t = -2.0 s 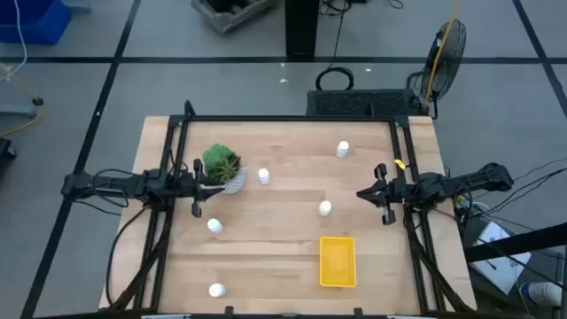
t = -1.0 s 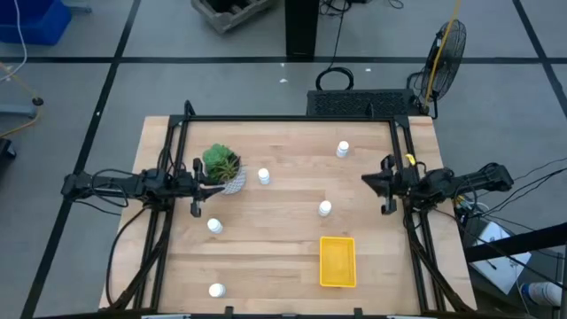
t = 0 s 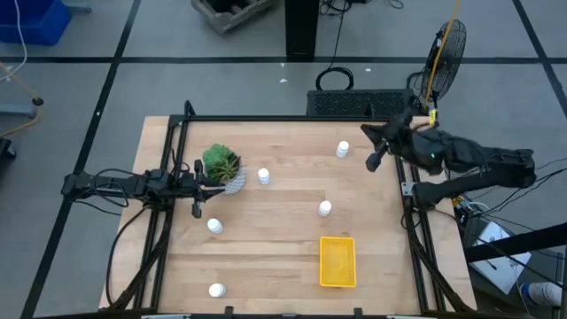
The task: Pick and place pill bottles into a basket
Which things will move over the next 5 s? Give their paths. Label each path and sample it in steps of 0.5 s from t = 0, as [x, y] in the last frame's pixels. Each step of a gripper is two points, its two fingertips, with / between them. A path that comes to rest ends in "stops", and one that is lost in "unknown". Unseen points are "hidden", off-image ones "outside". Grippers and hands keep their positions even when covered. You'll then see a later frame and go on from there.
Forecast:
robot's right gripper: [365, 123]/[365, 123] [360, 122]/[360, 122] [342, 119]/[342, 119] [339, 126]/[344, 119] [345, 136]/[351, 128] [342, 141]/[348, 132] [340, 140]/[346, 131] [342, 148]/[348, 138] stops

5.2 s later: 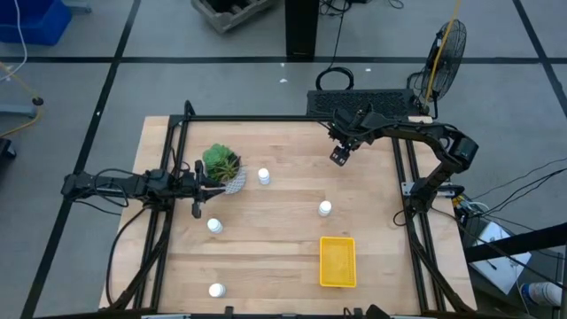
white pill bottle: hidden hidden hidden [322, 175] [324, 218] [330, 242] [337, 247] [340, 246] stops
robot's right gripper: [338, 149]/[345, 140] [338, 148]/[342, 143] [329, 144]/[333, 139] [326, 173]/[328, 166] [329, 220]/[330, 212] [334, 251]/[334, 242] [341, 243]/[342, 236] [342, 248]/[343, 241] [342, 246]/[343, 239] [341, 246]/[343, 239] [337, 253]/[341, 237]

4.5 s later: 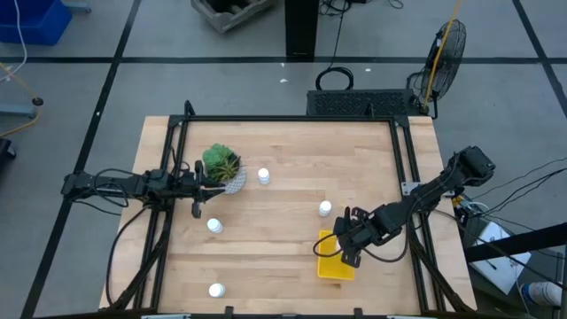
robot's right gripper: [341, 246]/[343, 239] [337, 253]/[341, 237] [334, 244]/[338, 230] [324, 213]/[327, 198] [322, 194]/[326, 179] [323, 198]/[326, 183] [323, 204]/[327, 190] [323, 210]/[326, 196] stops

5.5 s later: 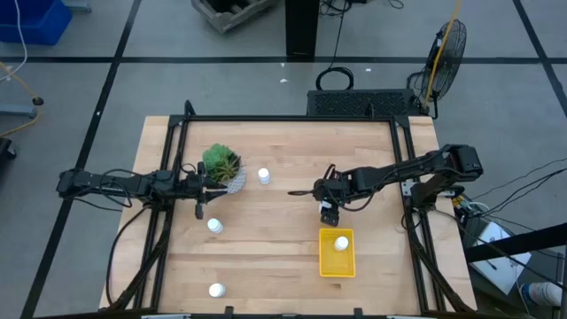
white pill bottle: [325, 208] [324, 207] [320, 208] [331, 223] [332, 237] [334, 249] [337, 261] [343, 262] [346, 264] stops
robot's right gripper: [320, 209]/[324, 195] [320, 206]/[321, 199] [319, 209]/[320, 201] [333, 222]/[334, 214] [329, 239]/[330, 231] [329, 248]/[329, 241] [337, 262]/[338, 254] [343, 264]/[345, 257] [345, 265]/[347, 258] [343, 273]/[348, 258] [343, 271]/[347, 257]

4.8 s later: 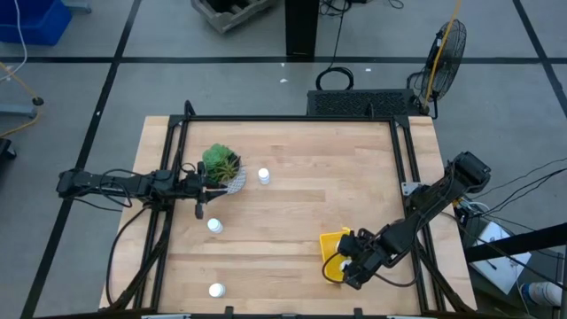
robot's left gripper: [228, 188]/[228, 192] [228, 188]/[228, 192] [227, 179]/[227, 183] [229, 176]/[230, 181] [229, 176]/[230, 181] [229, 176]/[230, 180] [229, 175]/[230, 180] [229, 174]/[230, 179] [234, 166]/[235, 170] [239, 151]/[241, 156] [256, 157]/[258, 162]
robot's right gripper: [342, 271]/[347, 257] [340, 259]/[343, 245] [338, 190]/[346, 176] [354, 186]/[358, 172] [376, 190]/[375, 177] [371, 199]/[369, 188] [362, 202]/[360, 192] [356, 179]/[356, 171] [358, 163]/[361, 155] stops

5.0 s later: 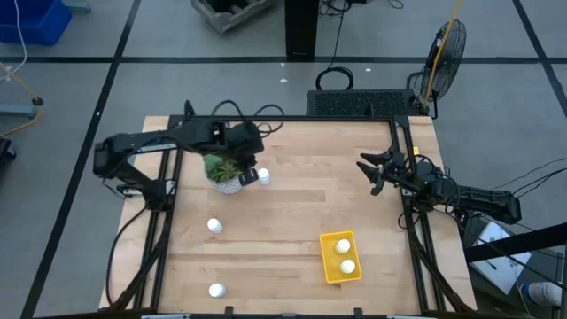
white pill bottle: [264, 176] [264, 176] [264, 176] [264, 176] [264, 176] [264, 176] hidden hidden hidden hidden [299, 227]
robot's left gripper: [256, 157]/[258, 162] [252, 158]/[257, 175] [262, 160]/[265, 177] [267, 163]/[268, 180] [264, 166]/[265, 182] [265, 168]/[266, 183] [265, 169]/[265, 185] [265, 172]/[265, 180] [267, 178]/[267, 186] [289, 202]/[286, 211] [303, 216]/[299, 226]

